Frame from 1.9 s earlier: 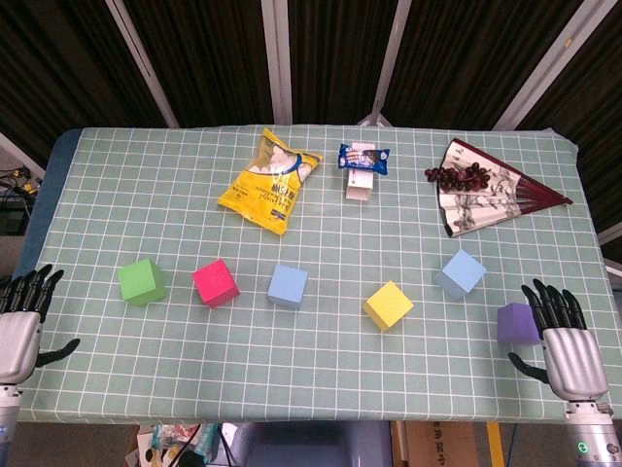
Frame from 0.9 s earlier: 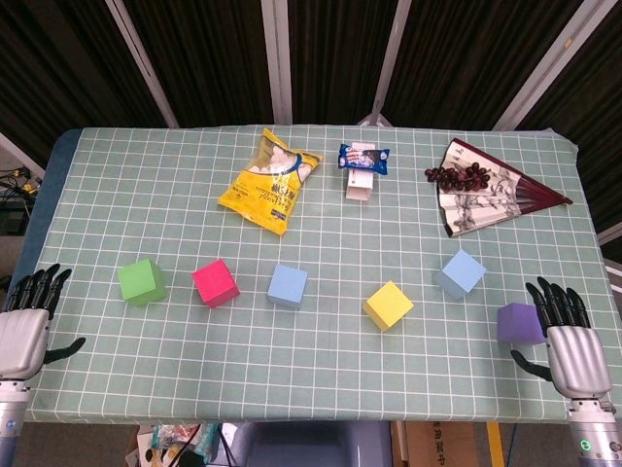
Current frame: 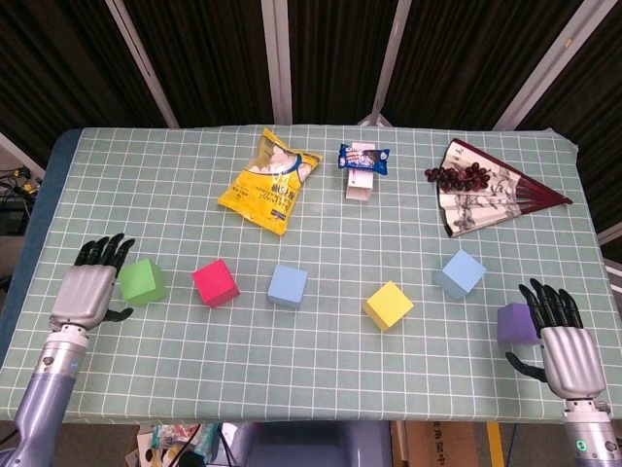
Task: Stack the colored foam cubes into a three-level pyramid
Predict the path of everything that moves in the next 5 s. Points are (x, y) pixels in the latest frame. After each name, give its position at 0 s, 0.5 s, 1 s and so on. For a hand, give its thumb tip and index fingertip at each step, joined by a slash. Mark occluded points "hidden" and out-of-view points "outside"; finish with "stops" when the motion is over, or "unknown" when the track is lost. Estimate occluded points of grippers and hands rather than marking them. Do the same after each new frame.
red foam cube: (216, 283) (216, 283) (216, 283) (213, 277) (210, 274) (209, 274) (215, 276) (230, 275) (247, 275) (255, 277) (259, 280)
left robot hand: (132, 310)/(134, 240) (190, 306)/(195, 240) (215, 306)/(221, 242) (211, 294)/(214, 232) (203, 289)/(207, 227) (203, 289)/(210, 228) (214, 292)/(223, 233) (229, 290)/(240, 233) (246, 289)/(260, 234) (254, 290)/(272, 236) (258, 293)/(279, 239)
right robot hand: (506, 353)/(520, 285) (513, 355)/(528, 287) (514, 356)/(529, 287) (513, 357)/(527, 288) (510, 358)/(525, 289) (510, 358)/(525, 289) (511, 358)/(526, 290) (512, 358)/(529, 289) (515, 356)/(533, 288) stops

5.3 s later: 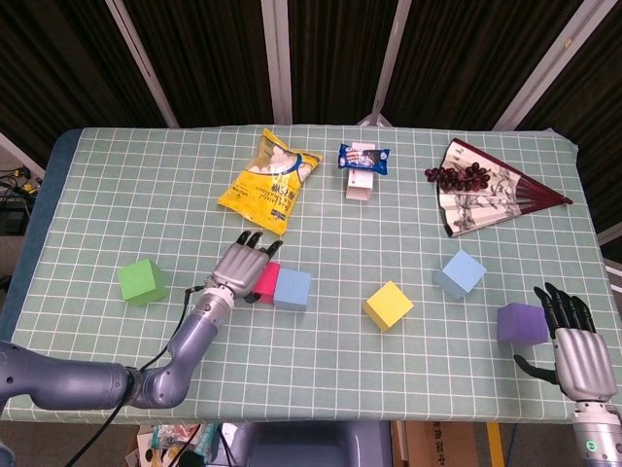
left robot hand: (259, 296)/(282, 242) (260, 301)/(283, 247) (259, 302)/(282, 247) (260, 300)/(281, 246) (263, 302)/(284, 248) (264, 304)/(285, 249) (263, 306)/(284, 251) (259, 310)/(283, 253) (249, 301)/(269, 239) (216, 303)/(228, 234) (176, 309)/(177, 237)
right robot hand: (515, 355)/(535, 288) (515, 355)/(535, 288) (515, 356)/(535, 288) (515, 356)/(535, 288) (515, 356)/(535, 288) (515, 356)/(535, 288) (514, 357)/(535, 288) (514, 357)/(535, 289) (514, 357)/(535, 289) (512, 355)/(532, 287) (489, 352)/(504, 282)

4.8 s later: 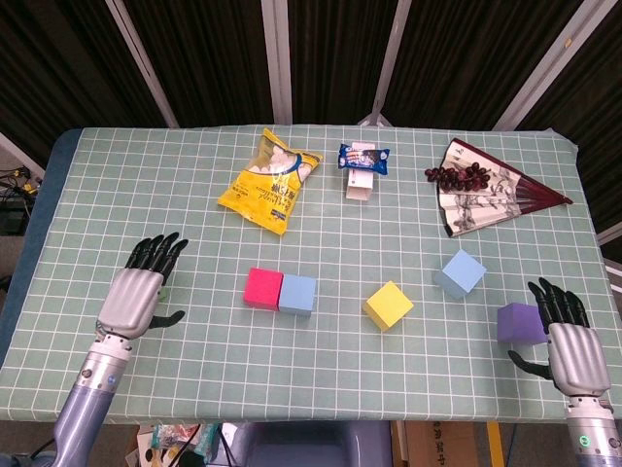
yellow foam cube: (388, 306) (388, 306) (388, 306) (388, 306) (394, 302) (403, 300) (403, 299) (404, 296) (386, 305) (368, 313) (355, 305)
left robot hand: (184, 312)/(188, 241) (164, 305)/(161, 232) (160, 302)/(156, 227) (160, 300)/(154, 225) (159, 299)/(153, 224) stops
right robot hand: (509, 352)/(529, 283) (459, 351)/(467, 280) (398, 337)/(398, 270) (380, 328)/(385, 263) (388, 321)/(395, 258) (407, 317)/(416, 254) (401, 316)/(404, 254) (401, 312)/(405, 253) (385, 322)/(386, 261) (366, 331)/(364, 270) (354, 322)/(352, 261)

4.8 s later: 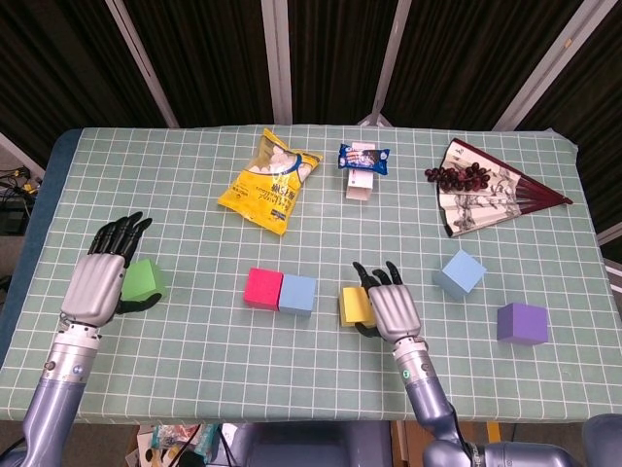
yellow foam cube: (358, 306) (352, 303) (344, 301) (342, 298) (338, 298) (334, 297) (338, 295) (337, 297) (335, 299) (333, 298) (330, 297)
right robot hand: (357, 324)/(354, 263) (350, 320)/(349, 259) (340, 318)/(339, 258) (337, 314)/(337, 255) (333, 314)/(333, 255) (329, 313)/(329, 254) (333, 312)/(334, 252) (332, 315)/(333, 255) (330, 316)/(332, 256) (328, 315)/(329, 256) (325, 314)/(327, 255)

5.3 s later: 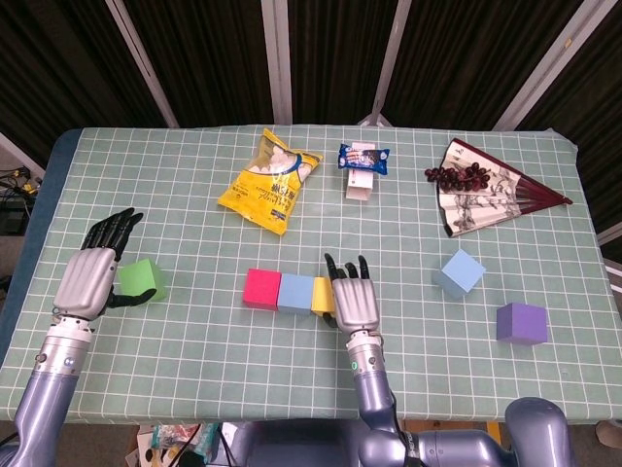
left robot hand: (155, 290)/(142, 214) (155, 290)/(142, 214) (155, 290)/(142, 214) (155, 290)/(142, 214) (155, 290)/(142, 215) (156, 293)/(146, 218) (164, 298)/(165, 230) (180, 303)/(202, 249) (193, 316)/(225, 270) (209, 327)/(244, 284) (214, 332)/(247, 289)
right robot hand: (324, 313)/(327, 254) (325, 313)/(328, 255) (326, 314)/(327, 259) (328, 317)/(327, 262) (341, 323)/(339, 264) (391, 322)/(393, 262) (451, 317)/(461, 254) (479, 314)/(496, 250) stops

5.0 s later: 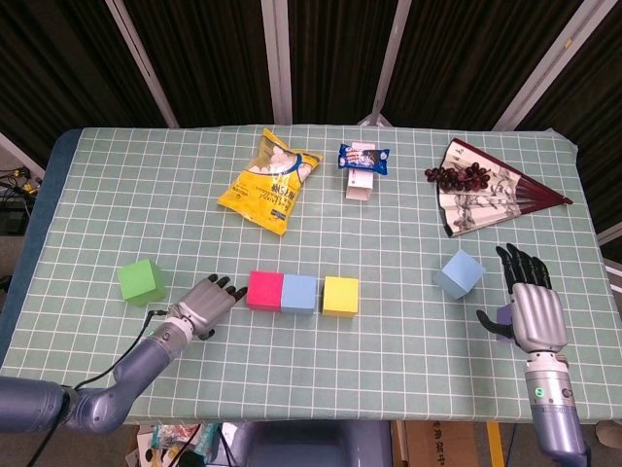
red foam cube: (264, 291) (271, 292) (278, 292) (282, 293) stops
light blue foam cube: (298, 294) (305, 295) (311, 295) (316, 296) stops
left robot hand: (214, 332)/(247, 289) (221, 333)/(254, 291) (227, 332)/(260, 290) (231, 333)/(265, 291) (221, 328)/(255, 285) (199, 303)/(223, 237) (156, 306)/(151, 232) (153, 300)/(145, 227) (152, 299)/(144, 226) stops
right robot hand: (477, 311)/(497, 247) (477, 311)/(497, 248) (477, 311)/(497, 248) (477, 312)/(497, 248) (475, 314)/(494, 251) (475, 312)/(494, 249) (477, 321)/(496, 252) (481, 315)/(495, 249) (467, 306)/(480, 242) (454, 293)/(469, 234) (458, 284)/(477, 227)

